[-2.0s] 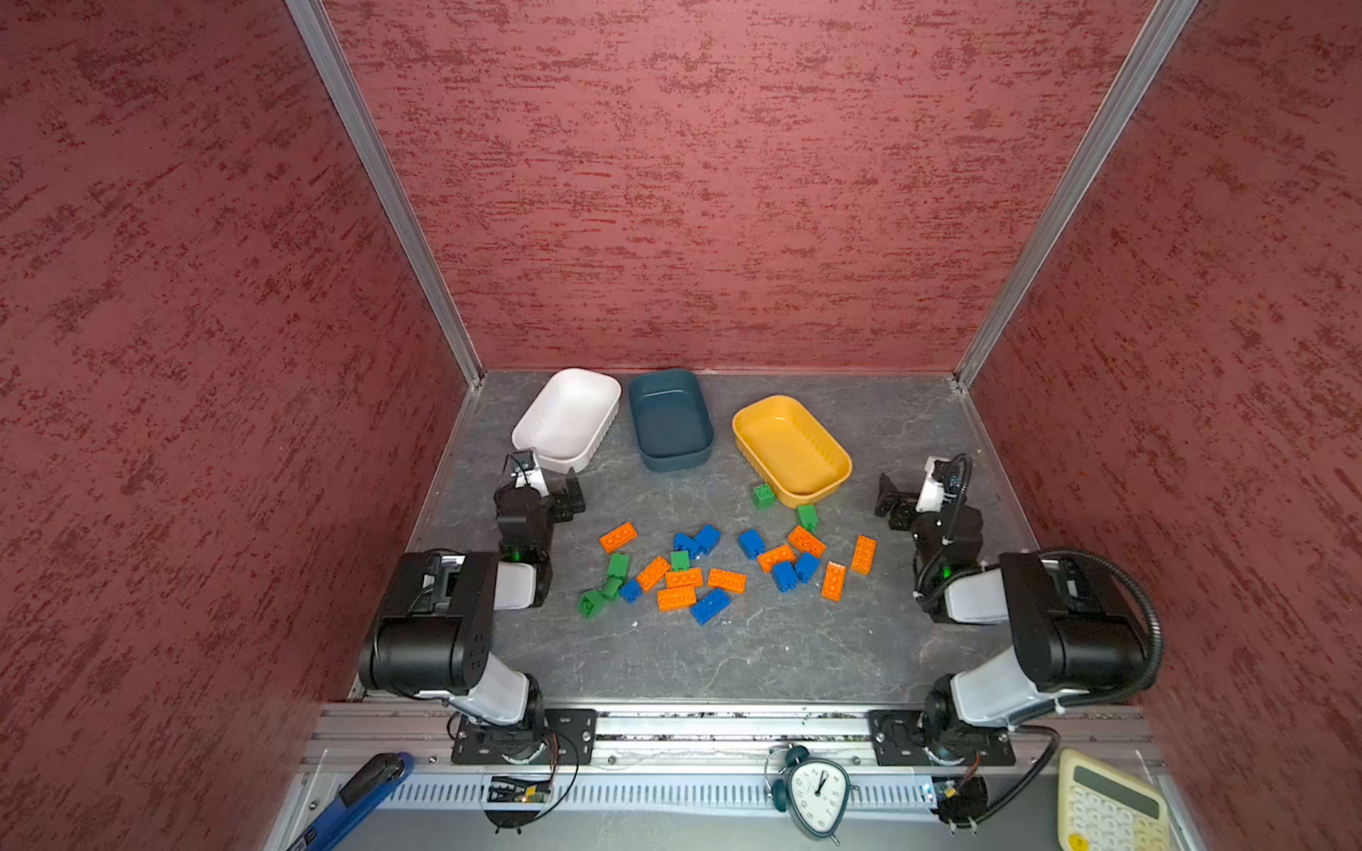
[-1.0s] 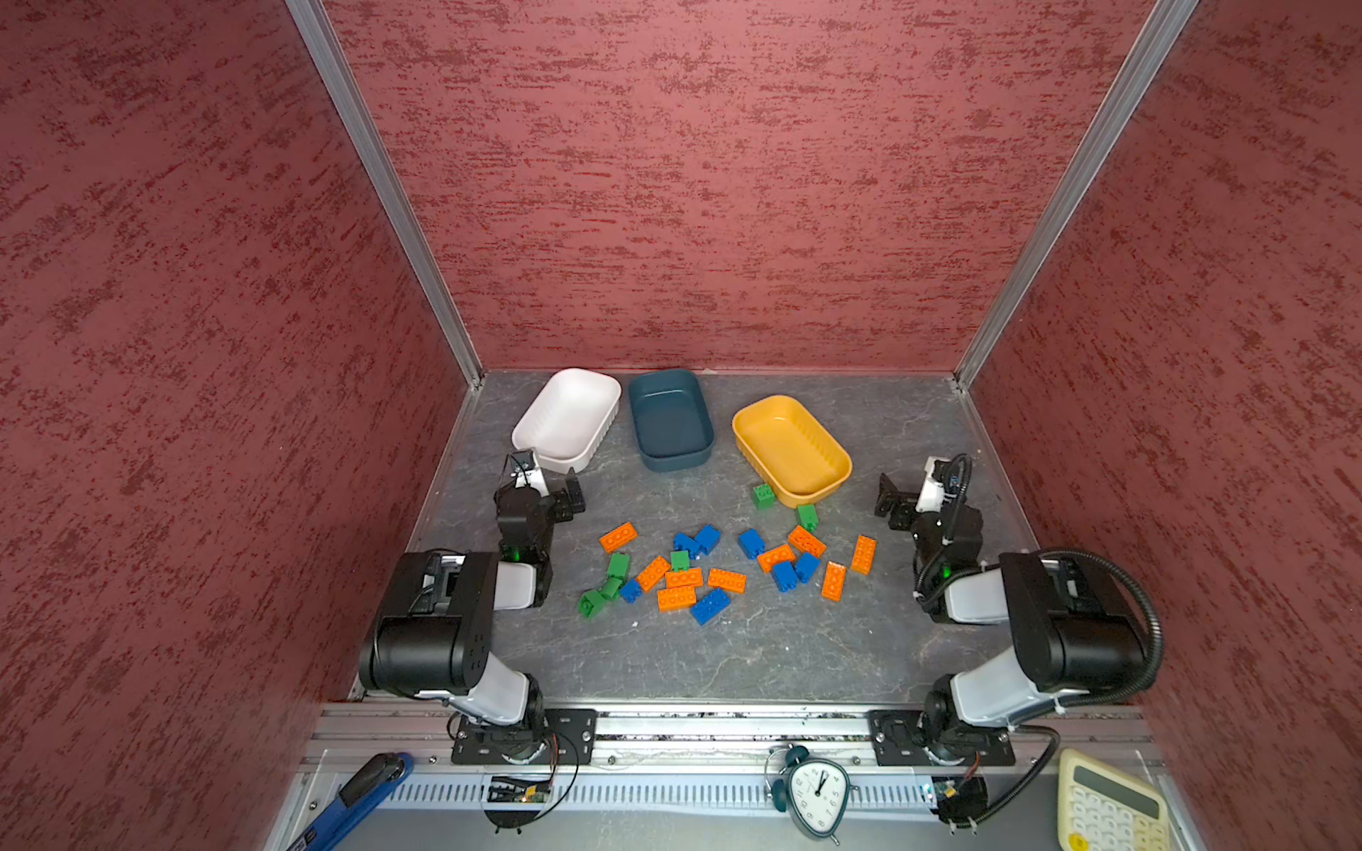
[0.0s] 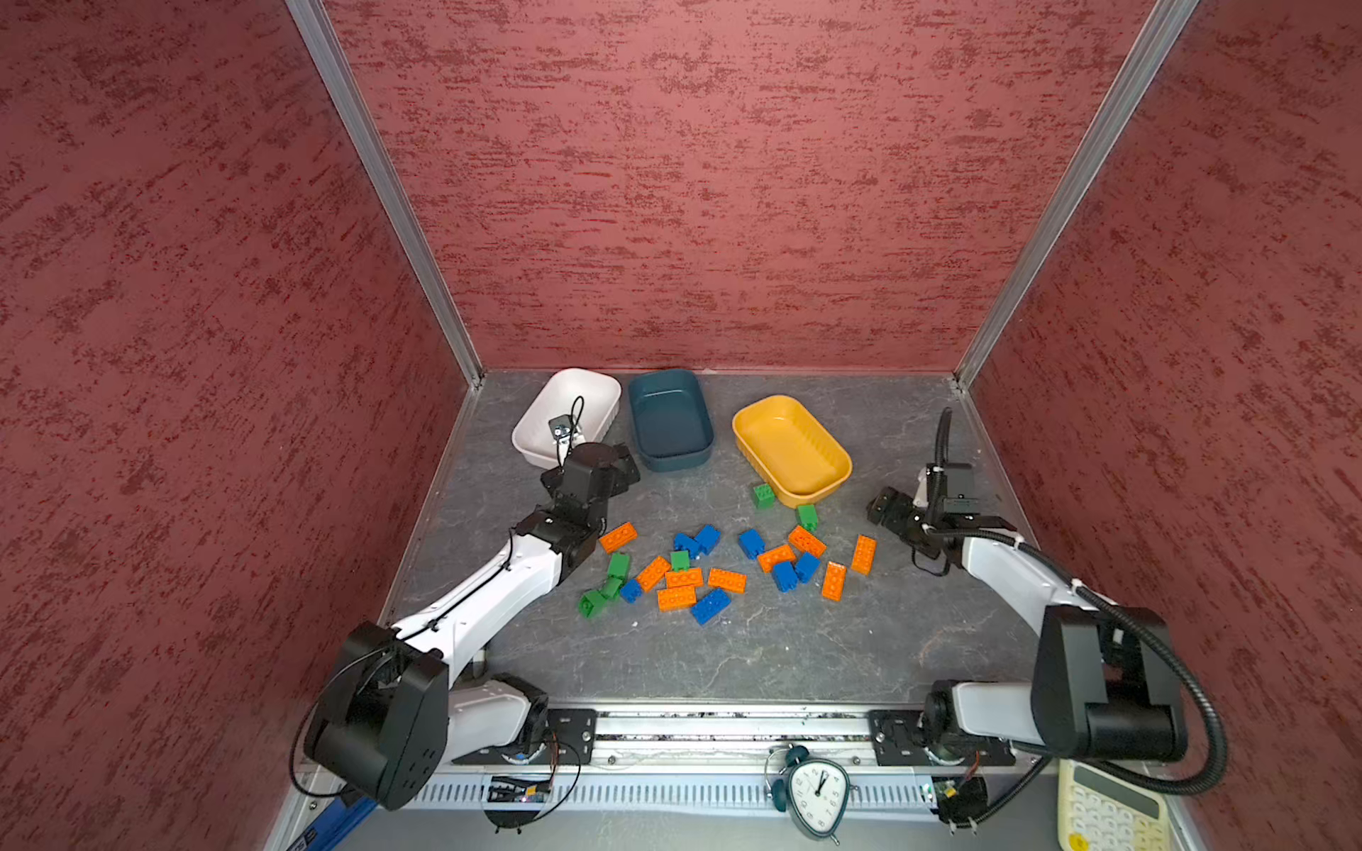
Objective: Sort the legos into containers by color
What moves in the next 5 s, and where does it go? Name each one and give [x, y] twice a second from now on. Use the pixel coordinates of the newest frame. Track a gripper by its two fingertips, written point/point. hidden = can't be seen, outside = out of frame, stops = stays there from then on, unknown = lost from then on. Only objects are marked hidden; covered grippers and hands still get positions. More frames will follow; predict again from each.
orange lego brick: [862, 555] [862, 555] hidden hidden [824, 425] [809, 434] [796, 443] stops
robot's left gripper: [568, 462]/[620, 447] [583, 469]/[633, 454] [590, 463]/[640, 448] [606, 462]/[656, 450] [610, 469]/[660, 458] [619, 467]/[671, 459] [655, 470]/[705, 466] [732, 486]/[777, 496] [754, 486]/[781, 500] [764, 488]/[778, 496] [727, 468]/[744, 475]
robot's right gripper: [868, 506]/[907, 530] [854, 553]/[886, 566] [860, 560]/[877, 564] [859, 496]/[875, 500] [815, 435]/[830, 437] [798, 426]/[828, 427] [819, 470]/[864, 476] [840, 498]/[883, 517] [849, 492]/[893, 512] [844, 495]/[889, 511] [817, 504]/[858, 514]

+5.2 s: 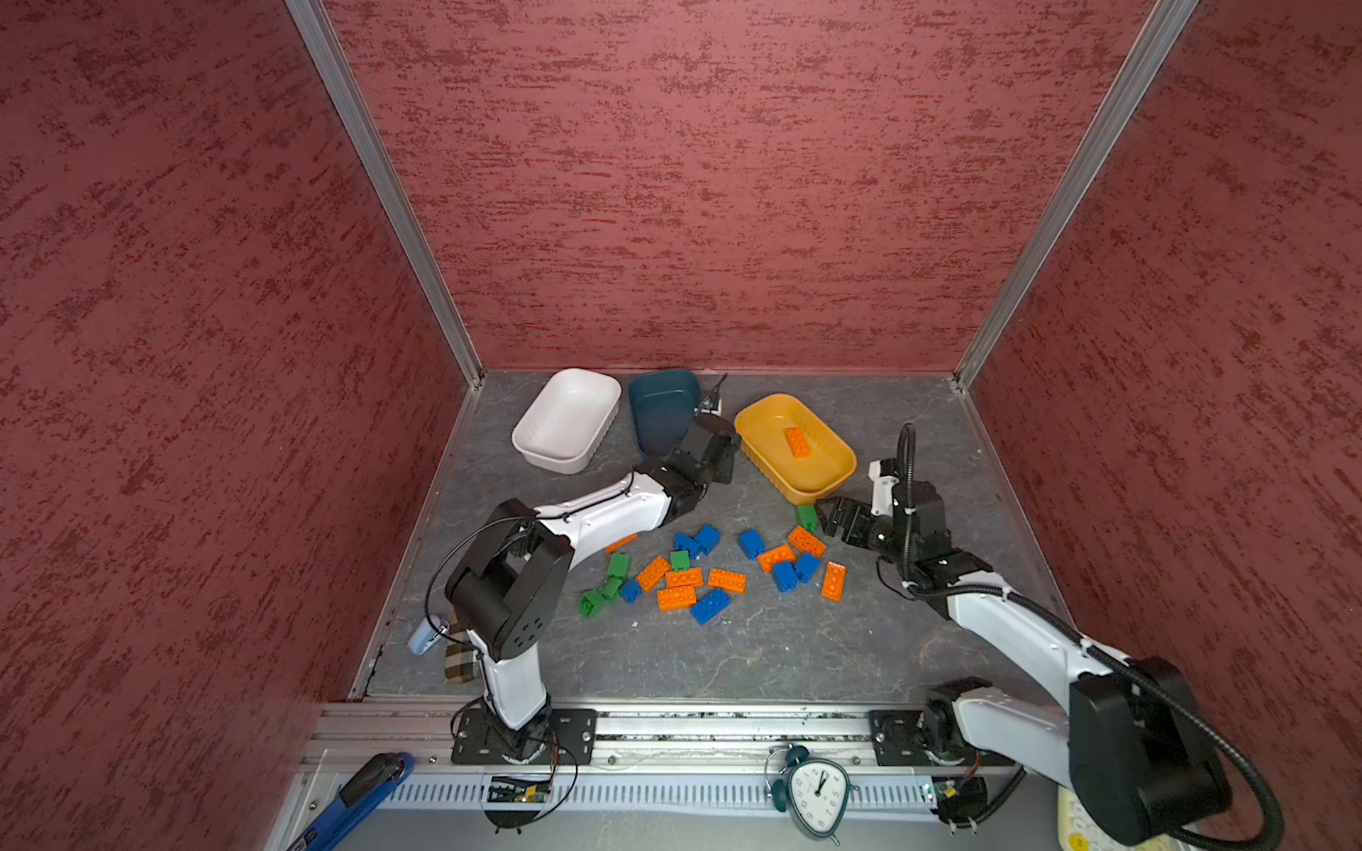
green lego brick: [807, 515] [807, 515] [807, 515] hidden hidden hidden [785, 502] [762, 500] hidden hidden hidden
robot's left gripper: [703, 440]/[721, 444] [661, 401]/[678, 400] [651, 415]/[689, 412] [645, 426]/[692, 419] [650, 443]/[697, 436] [673, 444]/[721, 441] [704, 447]/[749, 453] [742, 477]/[771, 485] [756, 491]/[770, 496] [728, 473]/[742, 475] [681, 414]/[696, 414]
robot's right gripper: [815, 504]/[855, 514] [813, 504]/[852, 515] [808, 511]/[838, 519] [798, 515]/[824, 518] [801, 523]/[819, 523] [804, 526]/[819, 525] [776, 513]/[790, 507] [750, 508]/[760, 496] [746, 503]/[756, 490] [740, 512]/[775, 482] [812, 509]/[861, 514]

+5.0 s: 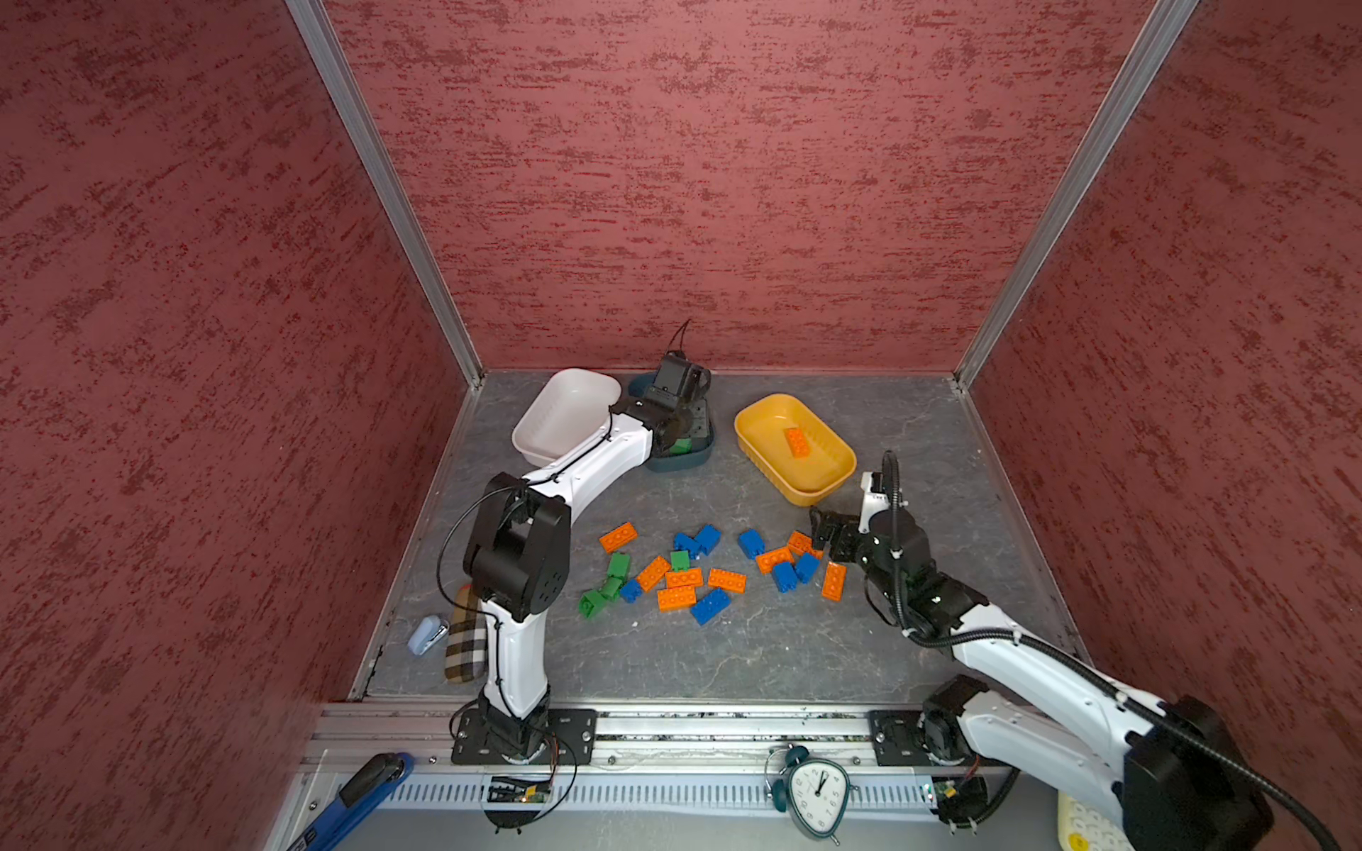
orange lego brick: [832, 581] [832, 581] [832, 581] [832, 581] [832, 581] [837, 585] hidden hidden [784, 455] stops
robot's left gripper: [681, 414]/[696, 414] [659, 394]/[688, 393] [652, 409]/[698, 406] [645, 421]/[692, 415] [644, 421]/[691, 413] [643, 430]/[689, 421] [640, 434]/[686, 425] [640, 461]/[689, 455] [654, 486]/[703, 488] [696, 512]/[727, 528] [705, 533]/[722, 546]
robot's right gripper: [812, 509]/[861, 514] [829, 545]/[871, 559] [819, 562]/[859, 573] [812, 550]/[842, 556] [817, 553]/[850, 559] [825, 575]/[853, 580] [824, 571]/[841, 572] [803, 459]/[819, 460] [782, 433]/[815, 434] [809, 446]/[858, 451] [822, 445]/[871, 453]

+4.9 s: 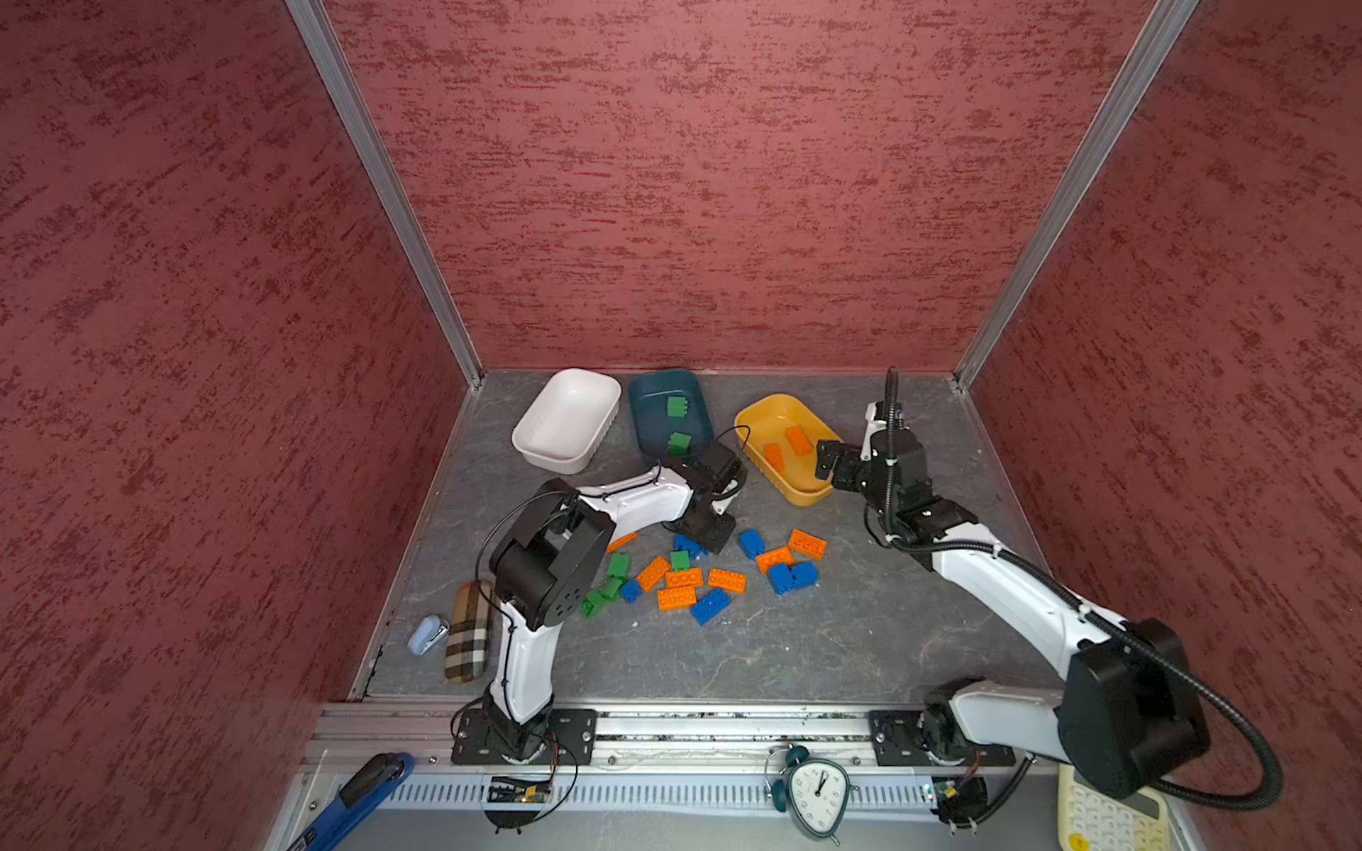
robot's left gripper: [702, 530]/[723, 544] [700, 527]/[713, 535] [615, 438]/[631, 436] [557, 413]/[572, 406] [569, 425]/[607, 407] [621, 449]/[669, 437] [633, 460]/[681, 450] [629, 461]/[677, 450] [633, 461]/[682, 453] [659, 461]/[708, 457] [667, 480]/[715, 478]
robot's right gripper: [821, 443]/[871, 452] [811, 448]/[858, 454] [805, 449]/[852, 454] [804, 450]/[850, 454] [790, 476]/[833, 476] [796, 518]/[838, 521] [792, 539]/[838, 553] [789, 537]/[829, 547] [796, 543]/[829, 549] [780, 488]/[812, 489] [780, 423]/[809, 428]

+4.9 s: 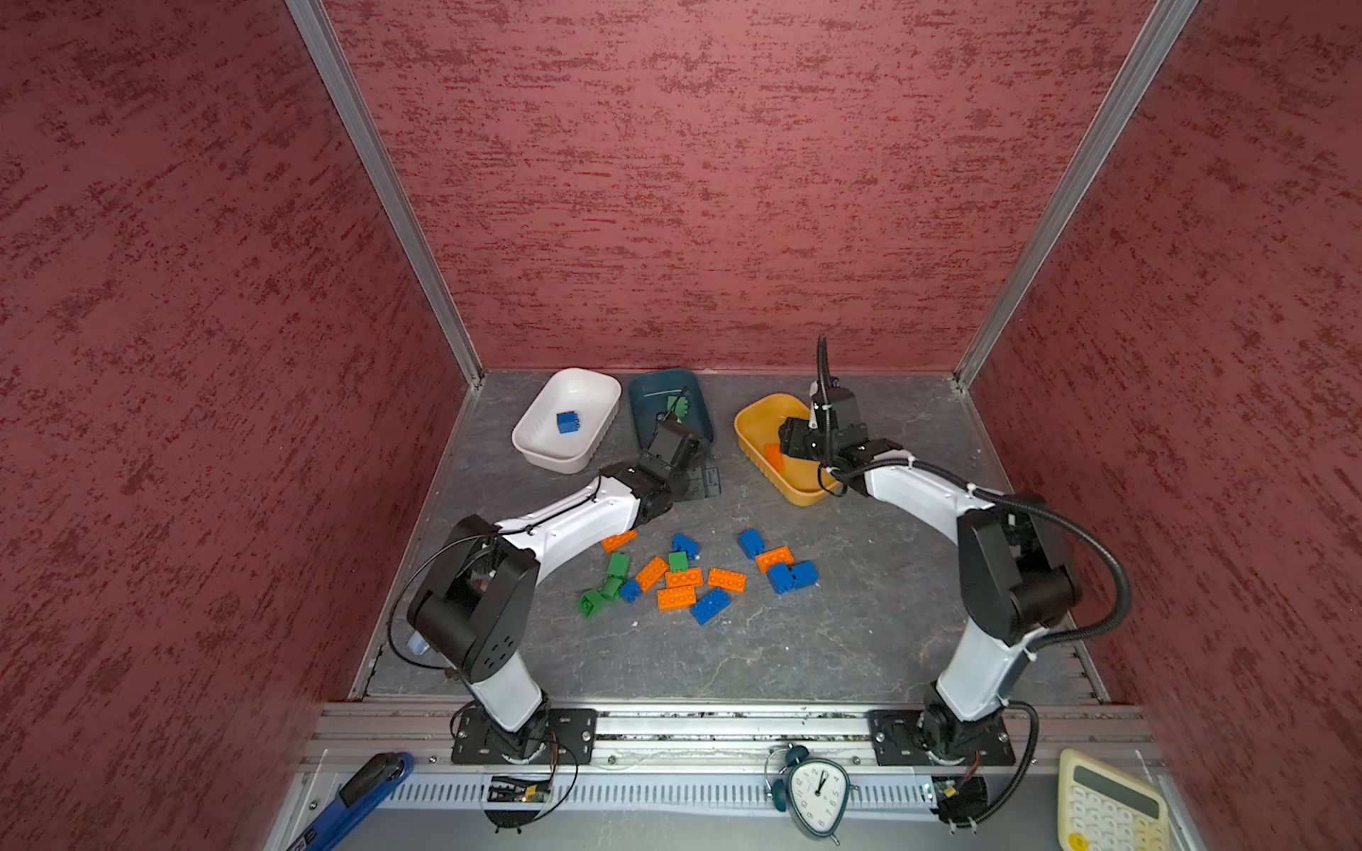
blue lego brick: [751, 543] [751, 543] [751, 543] hidden hidden hidden hidden hidden hidden [602, 401] [602, 396]
robot's left gripper: [665, 476]/[713, 474] [684, 494]/[732, 497] [718, 506]/[764, 521] [734, 525]/[770, 536] [732, 541]/[756, 548] [737, 542]/[752, 546] [702, 498]/[718, 498] [605, 441]/[621, 437] [564, 402]/[583, 394] [590, 422]/[638, 412] [635, 516]/[685, 517]
robot's right gripper: [782, 430]/[811, 434] [765, 417]/[807, 422] [808, 439]/[854, 448] [819, 440]/[865, 453] [818, 440]/[864, 453] [807, 443]/[851, 453] [794, 441]/[836, 448] [807, 446]/[852, 455] [805, 457]/[850, 462] [791, 466]/[833, 467] [774, 478]/[815, 472]

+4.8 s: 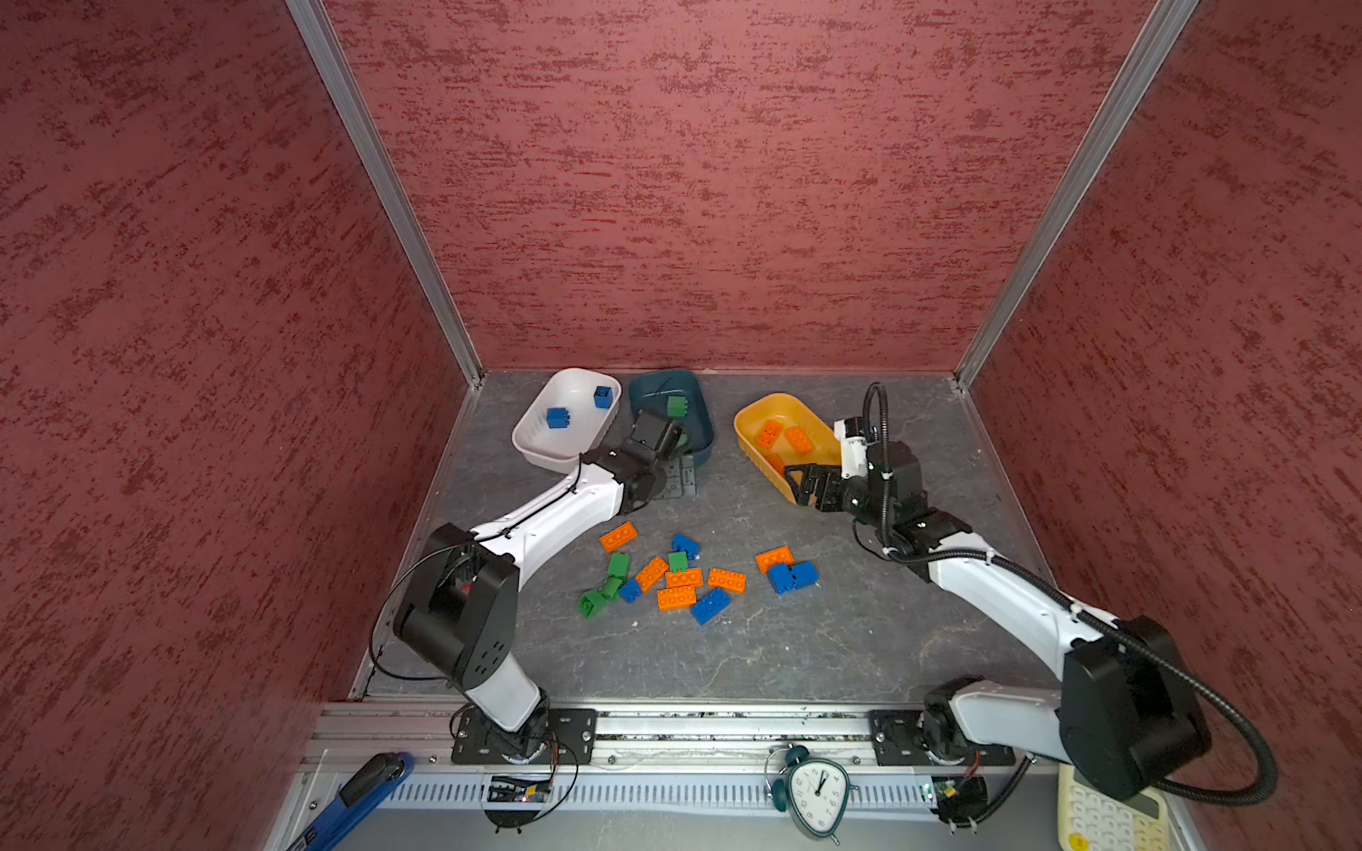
green lego brick: [677, 562] [677, 562] [677, 562] hidden hidden hidden hidden [681, 423] stops
robot's left gripper: [634, 478]/[684, 477] [644, 542]/[688, 544] [668, 550]/[693, 554] [675, 561]/[692, 565] [687, 505]/[703, 507] [674, 426]/[688, 425] [663, 405]/[697, 400] [638, 458]/[687, 456] [609, 540]/[652, 542] [609, 558]/[640, 561] [619, 558]/[635, 559]
robot's right gripper: [785, 470]/[826, 470] [747, 511]/[784, 490] [748, 511]/[786, 488] [747, 509]/[785, 486] [749, 505]/[789, 484] [757, 497]/[799, 481] [757, 501]/[800, 486] [742, 510]/[780, 490] [739, 506]/[778, 486] stops

